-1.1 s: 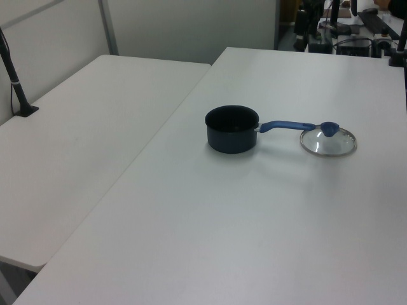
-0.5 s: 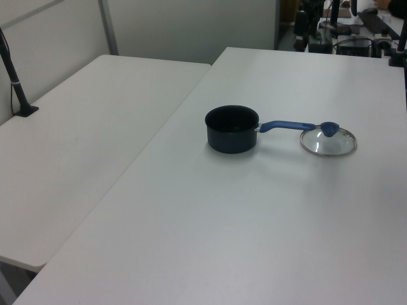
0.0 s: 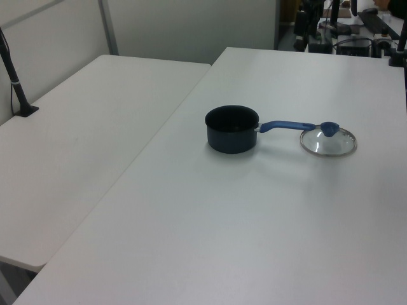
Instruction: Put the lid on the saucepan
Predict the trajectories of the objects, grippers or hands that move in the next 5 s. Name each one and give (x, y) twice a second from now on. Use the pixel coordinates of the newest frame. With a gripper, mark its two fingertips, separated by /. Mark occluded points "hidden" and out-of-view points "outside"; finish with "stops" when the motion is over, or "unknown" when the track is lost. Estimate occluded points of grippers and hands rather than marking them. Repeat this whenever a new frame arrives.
glass lid with blue knob: (328, 140) (328, 140) (328, 140) (328, 140) (328, 142) (332, 131) (314, 91) (272, 92) (248, 105) (235, 105) (230, 104)
gripper: (312, 35)/(300, 47) (325, 44)/(326, 57) (330, 93)/(328, 108) (332, 115)/(329, 128) (328, 126)/(326, 138) (332, 120)/(329, 129) (319, 76)/(313, 84) (274, 75)/(264, 82) (253, 94)/(238, 100) (244, 91)/(226, 93) (238, 94)/(220, 94)

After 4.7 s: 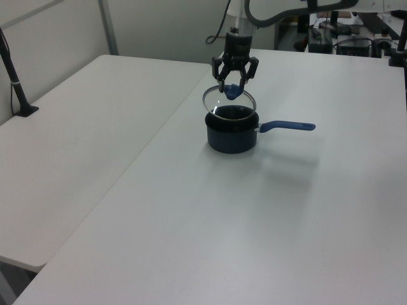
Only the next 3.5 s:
glass lid with blue knob: (230, 102) (230, 105) (231, 109) (232, 114) stops
gripper: (240, 92)/(222, 92) (239, 95)/(221, 95) (241, 99)/(224, 100) (243, 101)/(224, 102) (248, 94)/(222, 95) (275, 46)/(249, 47) (313, 30)/(292, 37) (308, 32)/(297, 43)

